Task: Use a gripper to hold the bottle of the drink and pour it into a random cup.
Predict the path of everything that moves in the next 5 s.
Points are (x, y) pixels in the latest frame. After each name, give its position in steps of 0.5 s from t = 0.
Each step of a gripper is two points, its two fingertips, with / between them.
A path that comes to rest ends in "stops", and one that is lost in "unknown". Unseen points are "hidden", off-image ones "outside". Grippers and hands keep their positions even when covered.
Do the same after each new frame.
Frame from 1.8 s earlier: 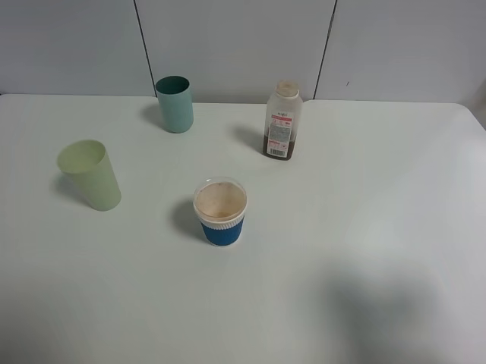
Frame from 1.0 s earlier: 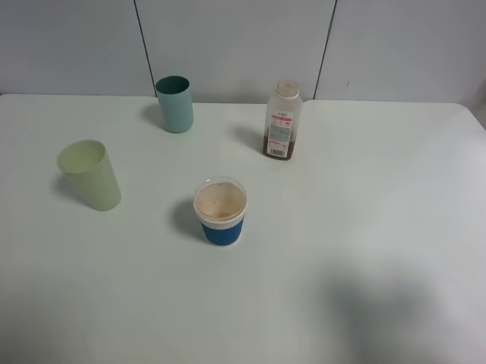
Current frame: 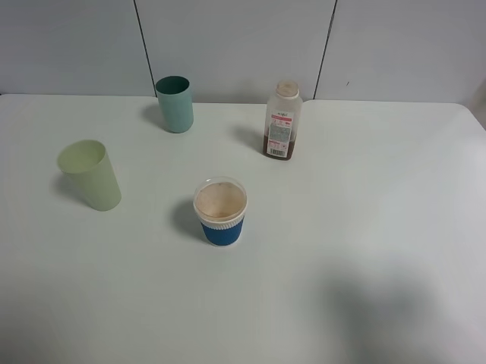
black robot gripper: outside outside outside outside outside (450, 121)/(451, 109) (418, 136)/(419, 125) (404, 148)/(404, 138) (394, 156)/(394, 147) (382, 149)/(381, 140) (362, 140)/(361, 131)

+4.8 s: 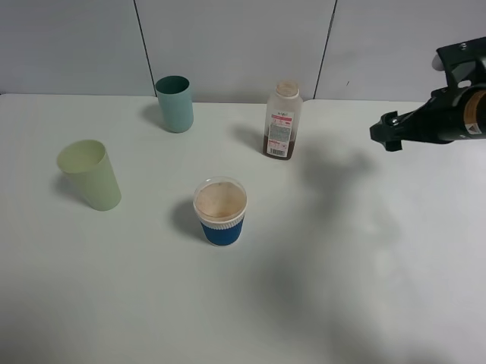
clear plastic drink bottle with pink label: (282, 122) (282, 122) (282, 122) (282, 122) (282, 122) (282, 122) (278, 121) (274, 121) (271, 121) (272, 113) (266, 91)
black robot gripper: (371, 138)/(370, 129) (352, 142)/(350, 133) (333, 146)/(331, 138) (307, 137)/(332, 110) (294, 137)/(314, 107) (276, 144)/(297, 112) (260, 152)/(282, 115) (257, 150)/(278, 117) (260, 141)/(274, 122) (260, 133)/(273, 116) (254, 113)/(267, 96)

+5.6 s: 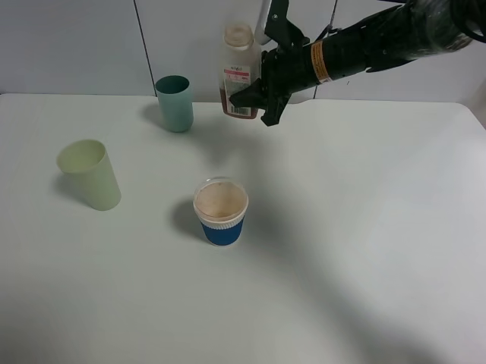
clear plastic drink bottle with pink label: (240, 73) (233, 80) (223, 86) (213, 93) (195, 104) (193, 111) (191, 116) (191, 119) (192, 120) stops
black robot gripper: (229, 99)/(243, 84) (228, 104)/(237, 82) (218, 109)/(226, 84) (210, 112)/(215, 85) (193, 113)/(201, 96) (183, 98)/(205, 109) (177, 100)/(206, 106) (174, 102)/(205, 104) (174, 104)/(205, 102) (174, 106)/(204, 100) (174, 107)/(203, 98)

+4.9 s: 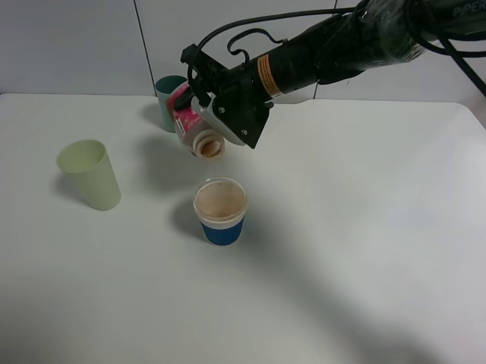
clear plastic drink bottle with pink label: (194, 121) (195, 121) (194, 122) (186, 125) (188, 126) (191, 128) (193, 129) (194, 127) (191, 128) stops
black robot gripper: (174, 107)/(203, 98) (174, 108)/(203, 97) (172, 108)/(201, 97) (164, 112)/(194, 99) (166, 114)/(195, 100) (168, 116)/(197, 101) (170, 117)/(198, 102) (171, 114)/(199, 100) (168, 113)/(195, 101) (165, 113)/(193, 101) (163, 114)/(191, 100)

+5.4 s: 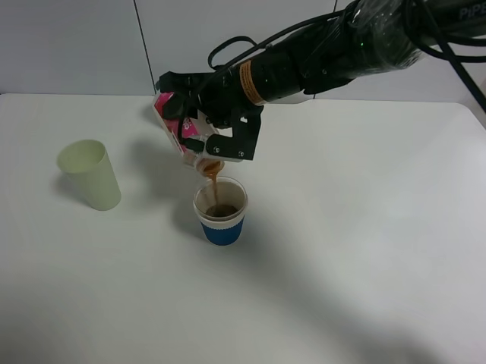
clear plastic drink bottle with pink label: (187, 129) (185, 127) (183, 125) (181, 123) (177, 123) (174, 126) (183, 101) (193, 75) (212, 61) (252, 95) (283, 111)
black robot gripper: (162, 115)/(189, 100) (159, 113)/(185, 98) (156, 112)/(181, 95) (153, 111)/(177, 93) (148, 113)/(172, 93) (145, 109)/(173, 97) (159, 100)/(186, 88) (174, 91)/(200, 78) (194, 87)/(219, 76) (231, 124)/(255, 110) (259, 137)/(284, 122)

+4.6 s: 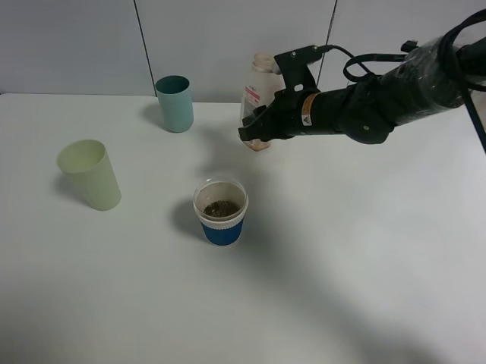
clear plastic drink bottle with pink label: (260, 103) (287, 112) (286, 111) (287, 105) (291, 112) (292, 119) (292, 125) (294, 125) stops
black robot gripper: (238, 133)/(263, 118) (263, 138)/(288, 123) (267, 144)/(289, 124) (268, 140)/(289, 119) (270, 144)/(292, 126) (272, 150)/(292, 131) (274, 156)/(292, 136) (271, 158)/(295, 141) (270, 154)/(296, 141) (294, 126)/(311, 116) (329, 95)/(335, 85)

